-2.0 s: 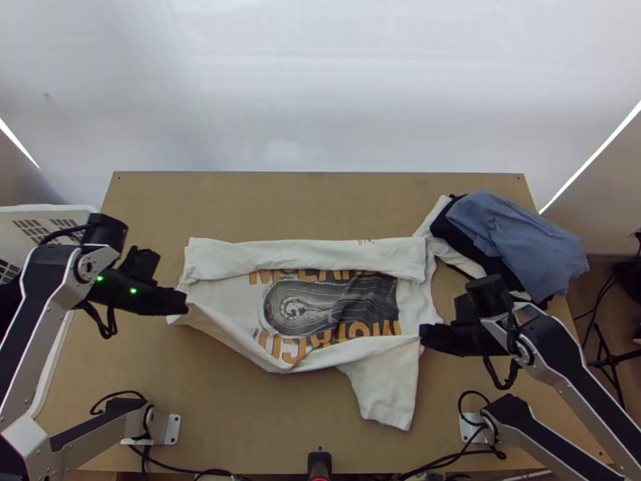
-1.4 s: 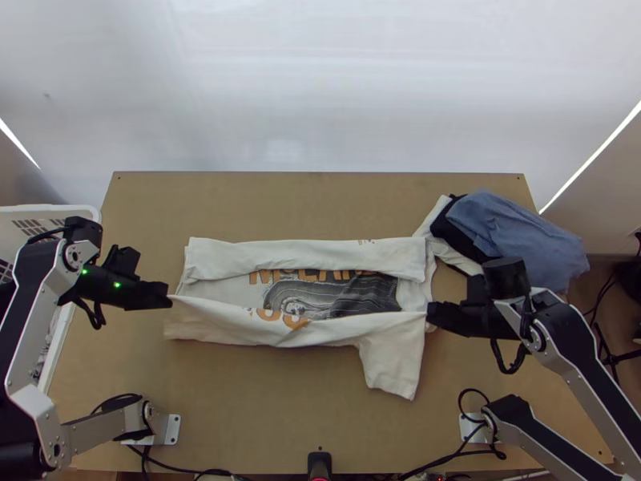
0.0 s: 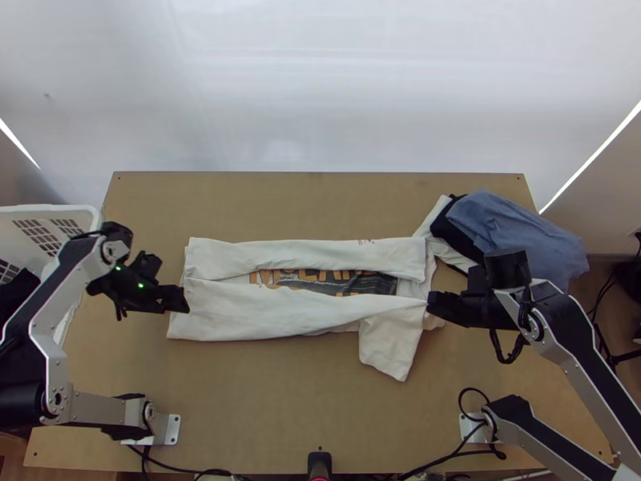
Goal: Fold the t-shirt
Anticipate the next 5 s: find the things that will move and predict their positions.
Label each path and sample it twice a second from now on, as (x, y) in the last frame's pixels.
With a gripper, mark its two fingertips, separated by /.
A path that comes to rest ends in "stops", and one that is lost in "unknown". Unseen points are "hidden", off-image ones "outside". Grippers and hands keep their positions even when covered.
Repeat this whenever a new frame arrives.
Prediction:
robot's left gripper: (165, 314)/(189, 313) (183, 307)/(190, 307) (173, 312)/(183, 313) (176, 314)/(186, 315) (182, 315)/(182, 315) (173, 291)/(173, 291) (178, 272)/(178, 272) (203, 344)/(203, 344) (190, 322)/(190, 322) (172, 305)/(172, 305) (165, 286)/(165, 286)
robot's right gripper: (426, 309)/(426, 309) (427, 312)/(427, 312) (427, 313)/(427, 313) (427, 312)/(427, 313) (426, 312)/(427, 312) (427, 311)/(427, 311) (431, 308)/(431, 308) (431, 340)/(431, 340) (446, 347)/(446, 347) (451, 337)/(452, 337) (442, 299)/(442, 299)

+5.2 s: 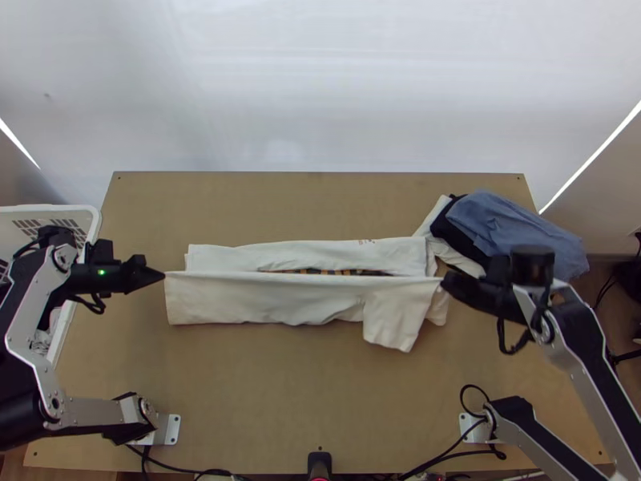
white printed t-shirt: (311, 285) (312, 282) (312, 279) (312, 278) (311, 278) (311, 278) (311, 278) (311, 278) (311, 278) (311, 278) (295, 275)
robot's left gripper: (163, 278)/(163, 278) (177, 261)/(177, 261) (189, 258)/(189, 258) (185, 258)/(185, 258) (188, 259)/(188, 259) (168, 261)/(182, 254) (146, 268)/(170, 254) (167, 272)/(184, 258) (177, 292)/(193, 283) (183, 286)/(199, 280) (197, 276)/(199, 275)
robot's right gripper: (441, 284)/(441, 284) (436, 260)/(436, 261) (431, 255)/(431, 255) (429, 242)/(429, 242) (421, 240)/(421, 240) (417, 222)/(440, 237) (368, 220)/(398, 236) (331, 245)/(358, 261) (335, 245)/(362, 262) (340, 245)/(365, 262) (343, 244)/(367, 261)

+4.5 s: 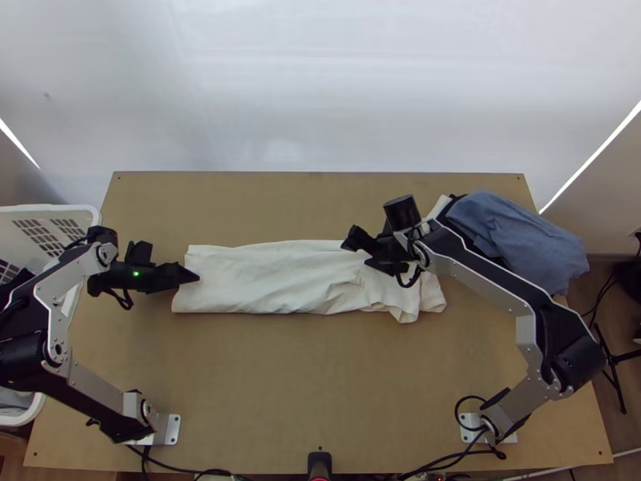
white printed t-shirt: (311, 278) (295, 275) (280, 273) (270, 270) (273, 268) (291, 268) (302, 268) (311, 269) stops
robot's left gripper: (183, 286)/(199, 280) (197, 276)/(199, 275) (148, 267)/(148, 266) (137, 249)/(137, 249) (222, 232)/(222, 232) (280, 235)/(281, 234) (332, 243)/(345, 242) (337, 187)/(359, 175) (274, 186)/(295, 171) (251, 191)/(271, 175) (240, 193)/(260, 177)
robot's right gripper: (340, 245)/(365, 262) (343, 244)/(367, 261) (376, 231)/(397, 252) (387, 238)/(407, 260) (390, 241)/(410, 263) (398, 245)/(417, 267) (401, 245)/(420, 268) (394, 246)/(413, 269) (367, 251)/(390, 271) (352, 245)/(377, 262) (359, 251)/(384, 269)

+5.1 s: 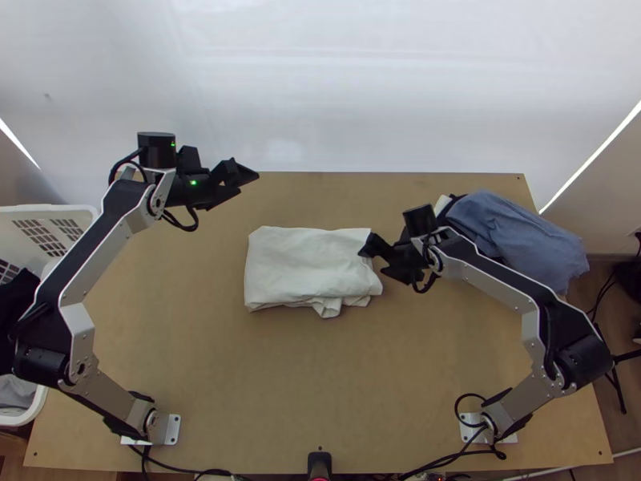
white printed t-shirt: (311, 269) (311, 269) (299, 270) (365, 216) (421, 164) (476, 167) (496, 179) (508, 194) (512, 205) (515, 211) (523, 212)
robot's left gripper: (239, 193)/(259, 177) (234, 191)/(255, 175) (231, 188)/(251, 172) (229, 189)/(249, 172) (234, 188)/(255, 172) (230, 186)/(251, 170) (231, 185)/(252, 169) (232, 185)/(253, 168) (234, 182)/(255, 166) stops
robot's right gripper: (357, 252)/(381, 271) (346, 260)/(366, 281) (321, 273)/(331, 281) (365, 205)/(366, 208) (426, 147)/(426, 150) (489, 142)/(489, 146) (521, 152)/(520, 155) (532, 173)/(531, 176) (538, 196)/(537, 199) (544, 211)/(543, 215) (546, 216)/(547, 219)

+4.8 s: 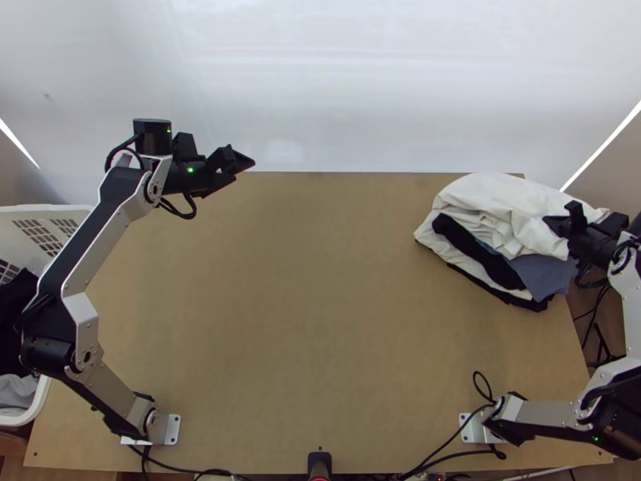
white printed t-shirt: (519, 213) (529, 211) (536, 209) (530, 213) (526, 217) (525, 218) (521, 221) (515, 226) (509, 232) stops
robot's left gripper: (235, 180)/(256, 164) (234, 179)/(254, 163) (233, 177)/(253, 161) (231, 176)/(252, 159) (230, 174)/(250, 158) (227, 173)/(248, 156) (225, 176)/(246, 159) (228, 174)/(250, 159) (224, 172)/(246, 157) (222, 170)/(245, 154) (219, 173)/(241, 157)
robot's right gripper: (544, 217)/(544, 220) (556, 211)/(558, 214) (564, 212)/(570, 215) (547, 210)/(578, 224) (571, 197)/(613, 208) (568, 171)/(612, 181) (522, 214)/(558, 225) (508, 231)/(543, 244) (510, 223)/(546, 235) (540, 183)/(584, 198) (487, 177)/(524, 185)

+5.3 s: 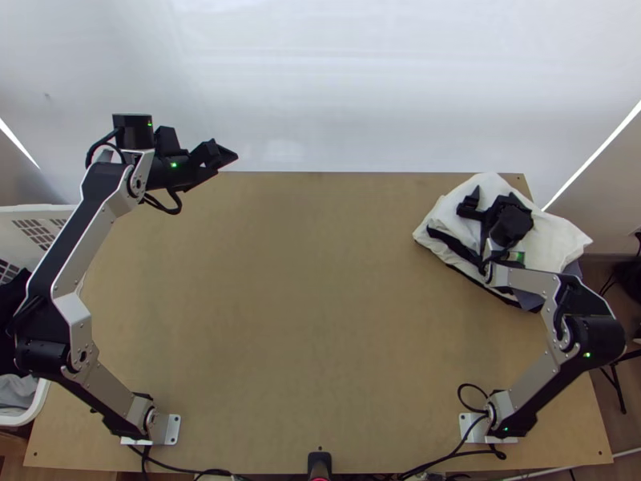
robot's left gripper: (217, 174)/(238, 158) (216, 175)/(238, 159) (213, 174)/(235, 158) (215, 172)/(237, 157) (208, 165)/(231, 150) (116, 145)/(152, 137) (7, 245)/(59, 236) (53, 275)/(101, 267) (109, 287)/(147, 283) (118, 294)/(154, 289) (118, 295)/(154, 290)
robot's right gripper: (474, 185)/(510, 192) (471, 189)/(505, 197) (518, 195)/(556, 208) (526, 218)/(561, 233) (540, 198)/(578, 214) (587, 148)/outside (574, 247)/outside (491, 283)/(545, 271) (455, 288)/(497, 277) (450, 295)/(491, 284) (450, 295)/(491, 285)

